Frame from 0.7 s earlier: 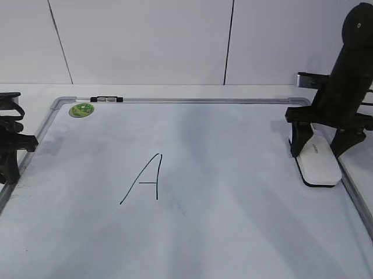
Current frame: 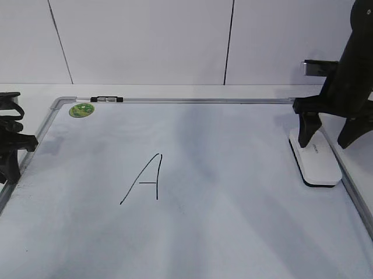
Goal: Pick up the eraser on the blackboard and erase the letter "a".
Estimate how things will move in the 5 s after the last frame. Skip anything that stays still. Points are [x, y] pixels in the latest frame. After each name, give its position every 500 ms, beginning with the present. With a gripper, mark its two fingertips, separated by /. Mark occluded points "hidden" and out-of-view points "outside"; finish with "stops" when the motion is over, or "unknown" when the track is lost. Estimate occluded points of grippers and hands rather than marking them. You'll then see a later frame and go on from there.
left gripper: [13, 184]/[2, 183] [10, 162]/[1, 162] [6, 141]/[1, 140] [0, 107]/[0, 106] outside outside outside outside outside outside outside
right gripper: [302, 147]/[343, 148] [314, 112]/[355, 113] [326, 78]/[366, 78] [341, 43]/[372, 44] outside outside outside outside outside outside outside

